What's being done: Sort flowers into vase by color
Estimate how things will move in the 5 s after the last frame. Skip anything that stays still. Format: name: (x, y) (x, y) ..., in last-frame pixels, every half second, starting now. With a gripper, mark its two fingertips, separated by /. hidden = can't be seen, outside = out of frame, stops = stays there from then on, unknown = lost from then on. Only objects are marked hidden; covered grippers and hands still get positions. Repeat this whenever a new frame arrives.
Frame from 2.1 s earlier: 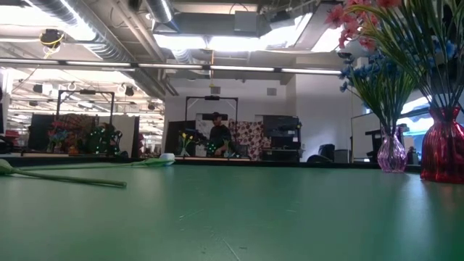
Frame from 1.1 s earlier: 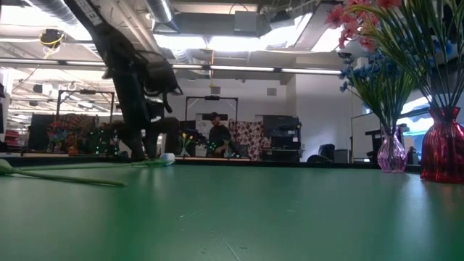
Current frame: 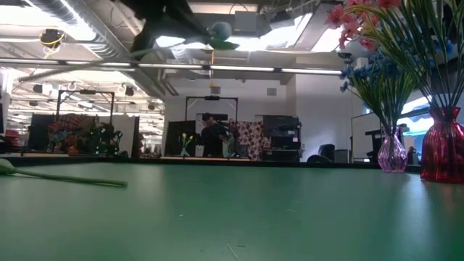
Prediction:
blue and white tulip: (152, 50) (170, 128) (183, 188) (178, 189) (178, 189) (178, 189) (178, 189) (184, 193) (193, 197) (201, 202) (320, 197)
robot's left gripper: (209, 40)/(209, 40) (242, 119)/(243, 118) (229, 163)/(254, 145) outside outside outside outside (69, 50)/(50, 27) (90, 133)/(50, 131) (184, 196)/(158, 209) (283, 117)/(289, 116)

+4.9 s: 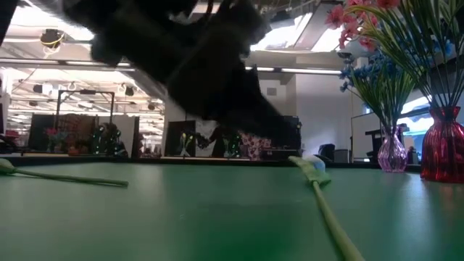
blue and white tulip: (321, 197) (314, 197) (314, 197) (314, 197) (314, 197) (314, 197) (314, 197) (317, 197) (333, 193) (349, 190) (355, 187)
robot's left gripper: (293, 139)/(300, 142) (204, 49)/(202, 38) (175, 53)/(174, 40) (182, 55)/(182, 42) (172, 40)/(171, 20) (156, 29)/(158, 2) (151, 41)/(153, 17) (132, 57)/(122, 34) (222, 144)/(218, 140) (343, 214)/(358, 232) (326, 52)/(343, 34)
robot's right gripper: outside (270, 101)/(326, 113) (295, 146)/(341, 144) (347, 34)/(415, 45) outside outside outside (357, 104)/(417, 144) (430, 89)/outside outside (358, 95)/(397, 125)

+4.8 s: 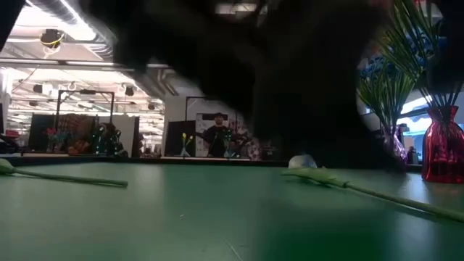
blue and white tulip: (355, 187) (355, 187) (355, 187) (376, 182) (407, 181) (413, 180) (413, 179) hidden hidden hidden hidden
robot's left gripper: (381, 167)/(408, 171) (199, 27)/(201, 11) (172, 38)/(176, 22) (175, 35)/(181, 18) (179, 36)/(185, 20) (163, 14)/outside outside outside outside outside outside
robot's right gripper: (431, 87)/outside (334, 138)/(369, 152) (318, 180)/(341, 181) (381, 186)/(384, 186) outside outside (453, 208)/(454, 205) outside/(423, 2) outside outside outside

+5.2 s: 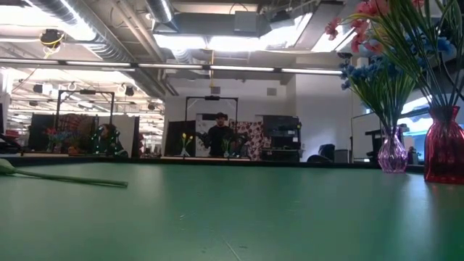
robot's left gripper: outside outside outside outside outside outside outside outside (104, 118)/(121, 113) outside/(11, 128) outside/(10, 147)

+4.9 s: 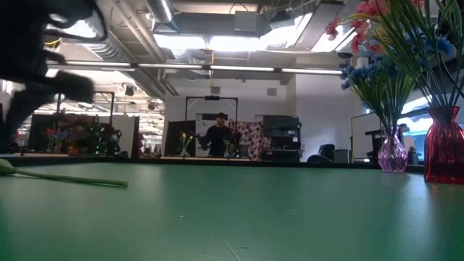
white tulip: (40, 175) (33, 174) (45, 173) (119, 131) (236, 62) (337, 80) (366, 130) (373, 152) (370, 186) stops
robot's left gripper: outside outside/(14, 173) outside/(34, 178) (83, 152)/(85, 152) (213, 75)/(214, 74) (313, 79)/(313, 78) (348, 120)/(352, 116) (330, 126)/(356, 111) (277, 68)/(303, 50) (176, 34)/(193, 28) (135, 51)/(143, 46)

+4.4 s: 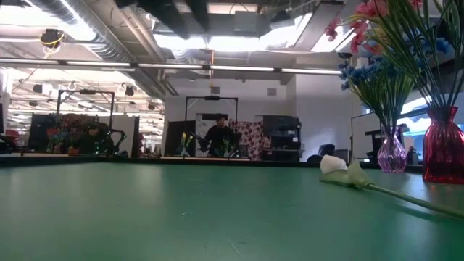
white tulip: (370, 186) (370, 186) (370, 186) (370, 186) (370, 186) (370, 186) (362, 172) (357, 161) hidden hidden hidden
robot's left gripper: (190, 39)/(209, 30) (140, 43)/(149, 40) (119, 82)/(126, 77) (127, 84)/(136, 77) (127, 84)/(136, 76) (127, 84)/(136, 76) (126, 85)/(135, 77) (141, 67)/(153, 50) outside outside outside
robot's right gripper: outside outside outside outside (399, 84)/(436, 102) (340, 153)/(373, 163) (345, 178)/(356, 180) (316, 101)/(317, 102) outside outside outside

